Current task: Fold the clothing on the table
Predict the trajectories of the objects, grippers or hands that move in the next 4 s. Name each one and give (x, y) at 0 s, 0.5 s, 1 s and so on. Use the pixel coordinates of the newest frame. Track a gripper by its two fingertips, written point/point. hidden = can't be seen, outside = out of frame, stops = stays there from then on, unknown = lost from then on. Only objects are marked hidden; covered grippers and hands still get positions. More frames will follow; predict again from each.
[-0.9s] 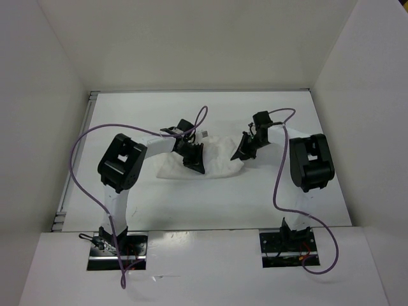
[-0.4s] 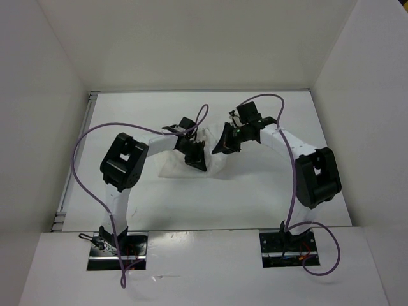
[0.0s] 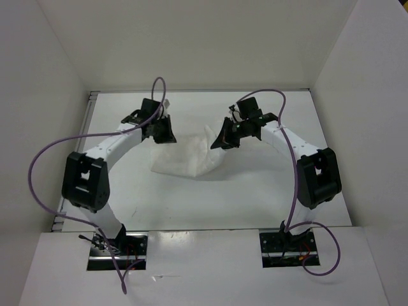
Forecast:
white cloth: (190, 155) (191, 155) (186, 153) (183, 154) (182, 152) (180, 151) (179, 150) (177, 151) (175, 151)
robot's left gripper: (177, 142)/(177, 142) (151, 161)/(151, 161) (155, 167)/(155, 167) (156, 166)/(156, 166) (157, 166)/(157, 166) (153, 159)/(153, 159) (169, 132)/(169, 132) (168, 164)/(168, 164) (163, 162)/(168, 159)
robot's right gripper: (212, 148)/(212, 148) (212, 147)/(212, 147) (204, 141)/(204, 141) (178, 155)/(178, 155) (170, 149)/(170, 149) (158, 149)/(163, 151) (190, 106)/(191, 107) (214, 127)/(215, 127) (214, 126)/(216, 127)

